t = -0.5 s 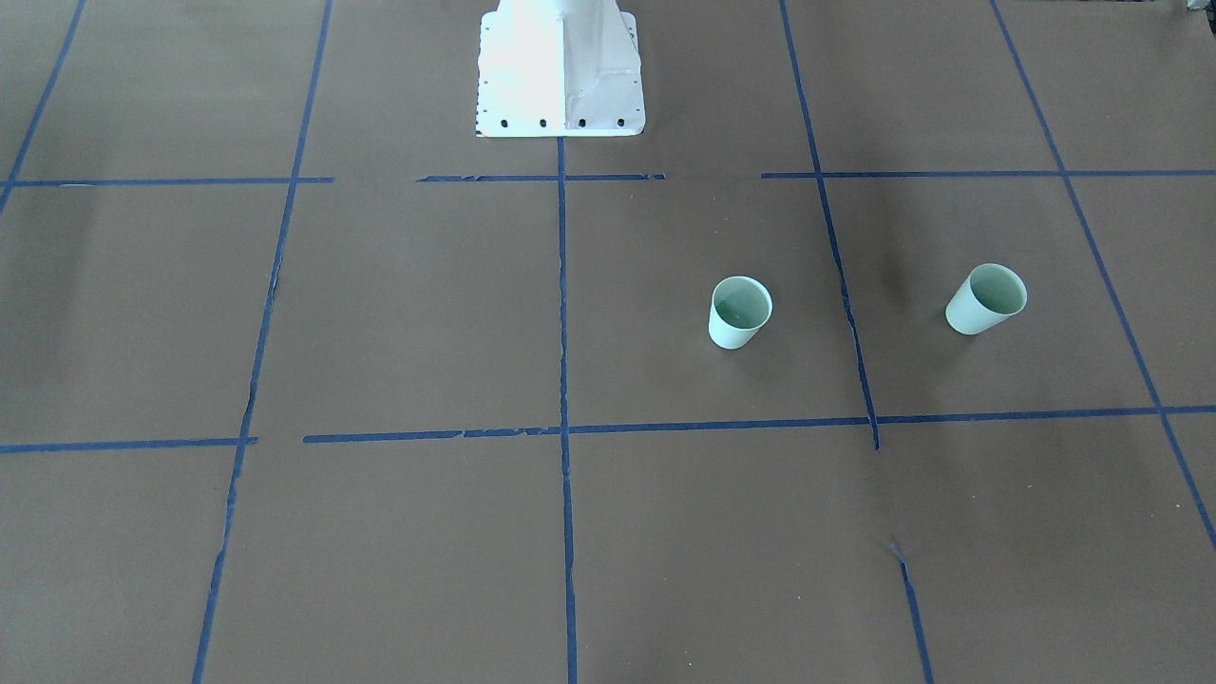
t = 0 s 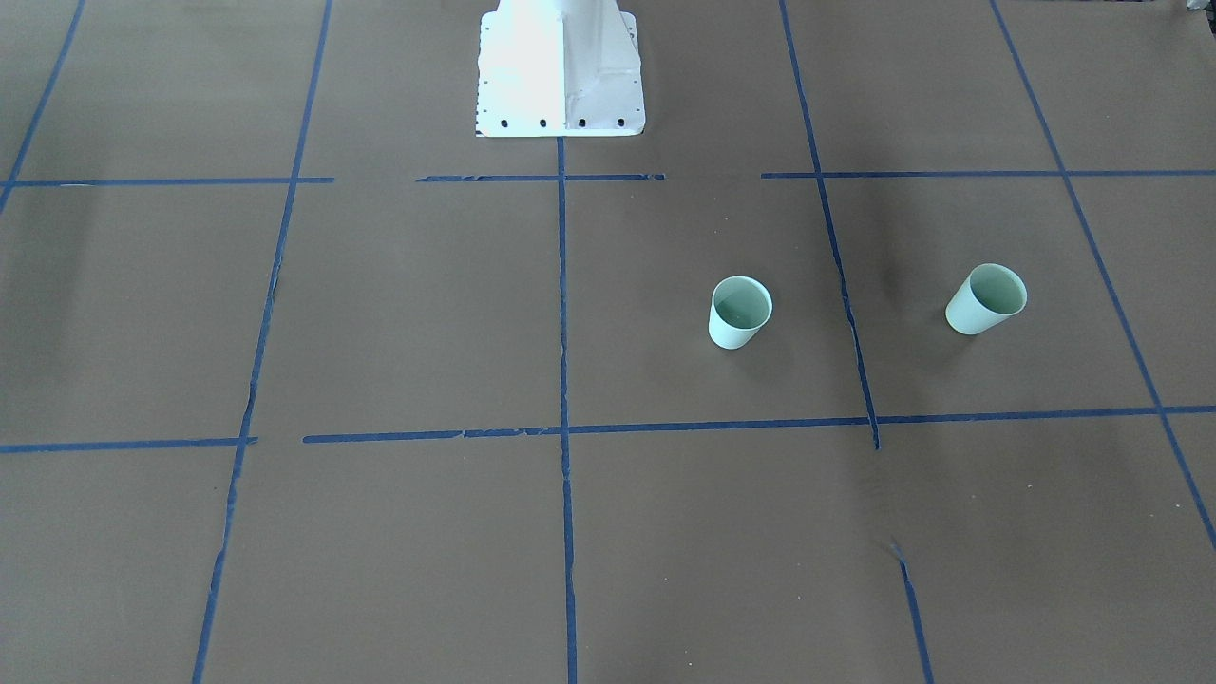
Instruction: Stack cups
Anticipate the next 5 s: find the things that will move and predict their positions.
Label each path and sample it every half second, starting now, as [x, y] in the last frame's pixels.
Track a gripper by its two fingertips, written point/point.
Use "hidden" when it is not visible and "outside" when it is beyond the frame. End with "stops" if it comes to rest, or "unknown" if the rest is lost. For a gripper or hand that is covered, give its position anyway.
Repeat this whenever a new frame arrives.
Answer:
mint green cup: [986, 300] [986, 300] [986, 300] [986, 300] [986, 300] [986, 297] [987, 290] [993, 274] [1009, 235] [928, 220] [843, 235]
robot's left gripper: outside outside [1212, 278]/[1140, 276] [1100, 280]/[1041, 279] [1063, 284]/[1006, 283] [1033, 295]/[983, 293] [1005, 298]/[995, 298] [1016, 276]/[1015, 276] [1040, 224]/[1038, 224] [969, 216]/[967, 216] [825, 236]/[823, 236]

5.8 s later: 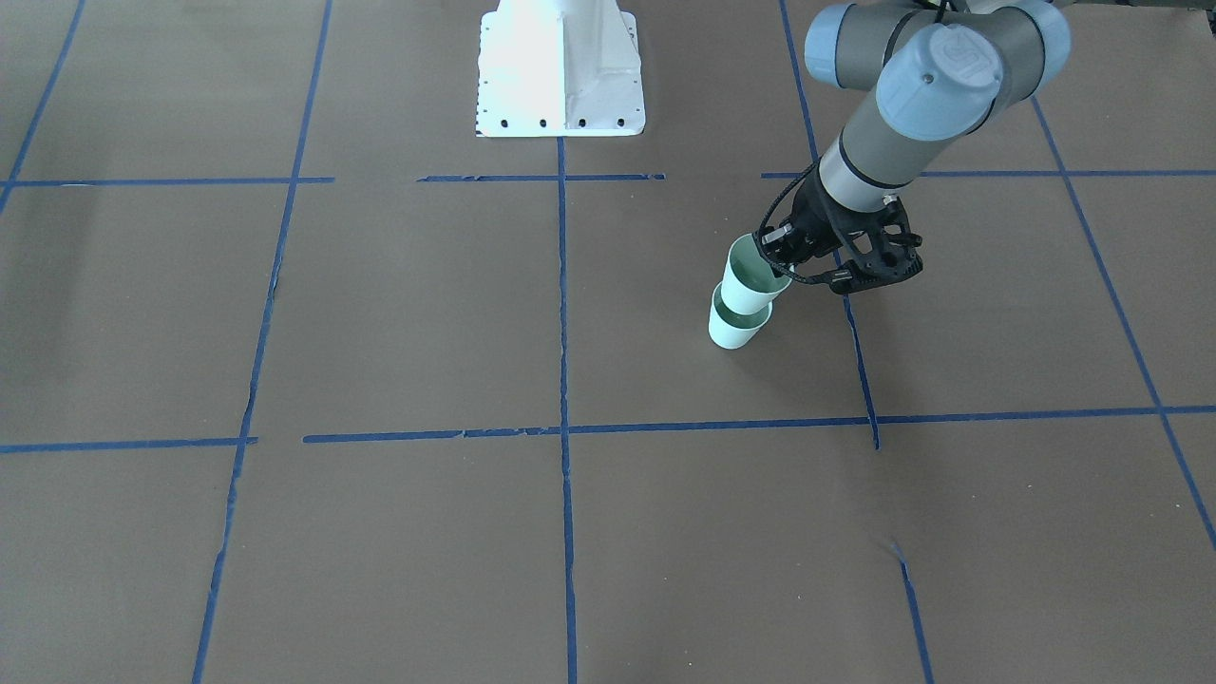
mint green cup: [754, 276] [753, 280] [749, 291] [743, 306] stops
robot's left gripper: [777, 272]/[775, 272] [776, 277]/[774, 277] [780, 278]/[767, 280] [829, 275]/[762, 279] [999, 315]/[919, 307] outside/[1163, 298] outside/[1210, 269] outside outside stops

